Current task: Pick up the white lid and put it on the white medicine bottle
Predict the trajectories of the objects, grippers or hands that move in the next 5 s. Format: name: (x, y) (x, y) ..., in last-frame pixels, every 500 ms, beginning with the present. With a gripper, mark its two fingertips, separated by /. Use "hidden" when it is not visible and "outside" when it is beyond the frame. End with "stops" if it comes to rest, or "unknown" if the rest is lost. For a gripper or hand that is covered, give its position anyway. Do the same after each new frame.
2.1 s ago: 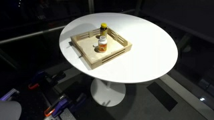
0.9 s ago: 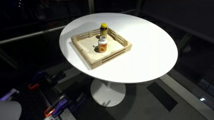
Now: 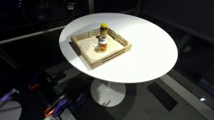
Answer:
gripper: (70, 17)/(62, 10) (74, 17)/(68, 10) (77, 20)/(70, 13) (87, 30)/(80, 23) (92, 42)/(86, 34) (95, 45)/(90, 37) (99, 46)/(94, 38) (99, 47)/(94, 39) (99, 48)/(94, 41) (98, 49)/(93, 42) (97, 48)/(94, 43)

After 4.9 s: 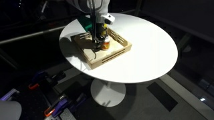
white lid: (95, 45) (96, 45) (97, 40) (98, 32) (103, 31) (106, 35) stops
gripper: (97, 49)/(94, 43) (97, 48)/(94, 44) (98, 44)/(95, 41) (98, 33)/(95, 29) (103, 32)/(100, 28) (106, 38)/(104, 34) stops

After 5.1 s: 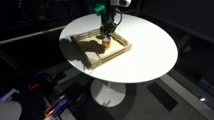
gripper: (108, 37)/(105, 34) (108, 39)/(103, 33) (110, 37)/(103, 29) (115, 38)/(108, 30) (117, 40)/(110, 32) (116, 40)/(110, 33) (117, 41)/(110, 33) (116, 42)/(109, 34) (116, 42)/(109, 35) (116, 39)/(109, 32) (114, 40)/(107, 32)

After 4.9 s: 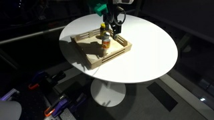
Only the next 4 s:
gripper: (114, 39)/(107, 31) (112, 41)/(106, 34) (113, 41)/(106, 34) (112, 41)/(106, 34) (112, 41)/(105, 34) (112, 36)/(104, 29) (102, 32)/(95, 24) (92, 25)/(84, 18) (91, 26)/(83, 18)

